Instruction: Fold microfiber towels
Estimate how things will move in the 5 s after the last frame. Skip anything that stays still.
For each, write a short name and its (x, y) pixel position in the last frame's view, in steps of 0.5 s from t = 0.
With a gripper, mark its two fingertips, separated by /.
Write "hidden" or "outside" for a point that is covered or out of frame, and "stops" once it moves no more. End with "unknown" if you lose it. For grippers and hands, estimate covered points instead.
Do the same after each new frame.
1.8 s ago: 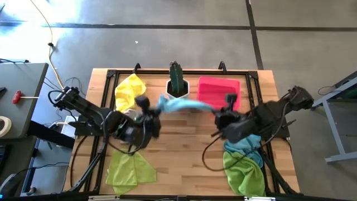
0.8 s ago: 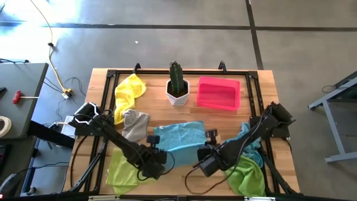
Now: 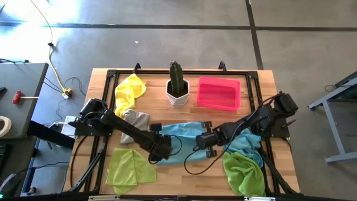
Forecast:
robot's left gripper: (159, 140)/(159, 140) (160, 134)/(160, 134) (162, 126)/(162, 126) (160, 126)/(160, 127) (158, 124)/(158, 128) (160, 137)/(159, 140) (159, 142)/(159, 145) stops
robot's right gripper: (201, 140)/(201, 140) (201, 130)/(201, 130) (201, 121)/(201, 121) (200, 119)/(200, 116) (203, 118)/(204, 113) (204, 128)/(205, 123) (207, 133)/(209, 129) (204, 132)/(209, 129) (199, 135)/(204, 132) stops

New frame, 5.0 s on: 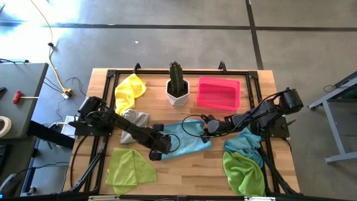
light blue microfiber towel: (184, 140) (186, 141) (201, 136) (195, 137) (189, 137) (186, 139) (185, 141) (185, 141) (185, 141) (185, 141) (188, 142)
robot's left gripper: (161, 142)/(161, 144) (161, 142)/(161, 144) (160, 145)/(160, 147) (157, 143)/(157, 146) (156, 146)/(156, 148) (156, 149)/(155, 151) (156, 149)/(155, 151) (156, 148)/(155, 150) (159, 147)/(159, 149) (165, 145)/(165, 147) (176, 137)/(175, 139)
robot's right gripper: (201, 134)/(201, 134) (206, 135)/(206, 135) (219, 126)/(219, 126) (208, 129)/(208, 129) (194, 134)/(194, 134) (183, 138)/(183, 138) (180, 144)/(182, 142) (179, 140)/(182, 135) (193, 141)/(197, 136) (199, 145)/(202, 140) (207, 136)/(210, 131)

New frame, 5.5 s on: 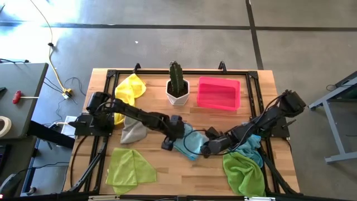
light blue microfiber towel: (190, 142) (189, 143) (188, 144) (187, 145) (187, 145) (188, 144) (189, 141) (193, 120) (199, 97) (209, 90) (215, 94)
robot's left gripper: (178, 136)/(178, 137) (176, 145)/(176, 146) (177, 145)/(177, 147) (174, 145)/(174, 146) (174, 145)/(174, 146) (175, 142)/(175, 144) (175, 142)/(175, 143) (172, 136)/(172, 138) (168, 129)/(169, 131) stops
robot's right gripper: (201, 147)/(204, 144) (200, 133)/(203, 129) (201, 143)/(204, 140) (201, 146)/(206, 143) (198, 146)/(203, 143) (200, 143)/(201, 142) (202, 137)/(202, 137) (205, 115)/(205, 115) (207, 90)/(207, 90) (219, 81)/(219, 81) (226, 94)/(226, 94)

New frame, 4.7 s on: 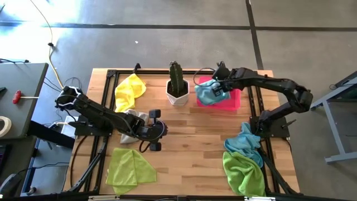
light blue microfiber towel: (212, 92) (217, 96) stops
pale lime microfiber towel: (129, 170) (129, 170) (129, 170) (129, 170) (129, 170) (129, 170) (135, 172) (146, 170) stops
robot's left gripper: (167, 128)/(167, 130) (167, 127)/(167, 128) (167, 127)/(167, 128) (166, 131)/(166, 133) (143, 154)/(143, 156) (138, 172)/(137, 174) (156, 171)/(156, 172) (177, 157)/(176, 159) (152, 175)/(152, 177) (141, 179)/(141, 181) (140, 181)/(140, 182)
robot's right gripper: (225, 88)/(225, 88) (228, 95)/(228, 95) (226, 94)/(230, 93) (215, 98)/(218, 95) (194, 118)/(195, 114) (193, 132)/(194, 127) (191, 142)/(192, 137) (192, 146)/(193, 141) (180, 158)/(180, 153) (174, 168)/(172, 163) (168, 173)/(167, 169)

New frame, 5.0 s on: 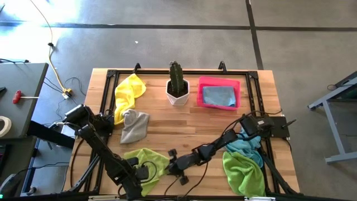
pale lime microfiber towel: (146, 170) (148, 169) (157, 163) (173, 150) (189, 137) (194, 129) (195, 129) (196, 129) (195, 129) (195, 130) (192, 132)
robot's left gripper: (140, 181)/(140, 182) (139, 181)/(139, 183) (146, 175)/(146, 177) (160, 163)/(160, 165) (181, 142)/(182, 144) (184, 137)/(186, 141) (192, 124)/(195, 130) (198, 121)/(200, 128) (189, 130)/(190, 136) (186, 135)/(187, 139) (183, 142)/(183, 143)
robot's right gripper: (168, 173)/(167, 169) (170, 168)/(170, 168) (181, 159)/(181, 159) (187, 135)/(187, 135) (195, 119)/(195, 119) (196, 116)/(196, 116) (201, 118)/(201, 118) (201, 118)/(201, 118) (201, 119)/(201, 119) stops

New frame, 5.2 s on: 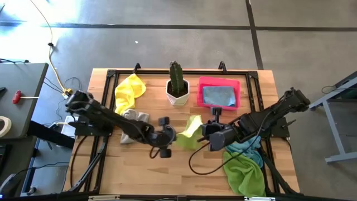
pale lime microfiber towel: (191, 134) (178, 136) (179, 120) (182, 123) (183, 144) (182, 148) (182, 144) stops
robot's left gripper: (176, 136)/(176, 137) (165, 123)/(165, 123) (163, 105)/(163, 105) (165, 126)/(165, 126) (168, 167)/(168, 167) (167, 153)/(167, 153) (167, 141)/(167, 141) (167, 138)/(167, 138) (167, 135)/(167, 135) (167, 134)/(167, 135) (158, 126)/(157, 131)
robot's right gripper: (200, 126)/(200, 126) (199, 134)/(199, 134) (199, 108)/(199, 108) (201, 129)/(201, 129) (206, 164)/(206, 164) (204, 153)/(204, 153) (202, 140)/(202, 140) (201, 136)/(201, 136) (200, 133)/(200, 130) (202, 136)/(202, 131) (208, 137)/(209, 132)

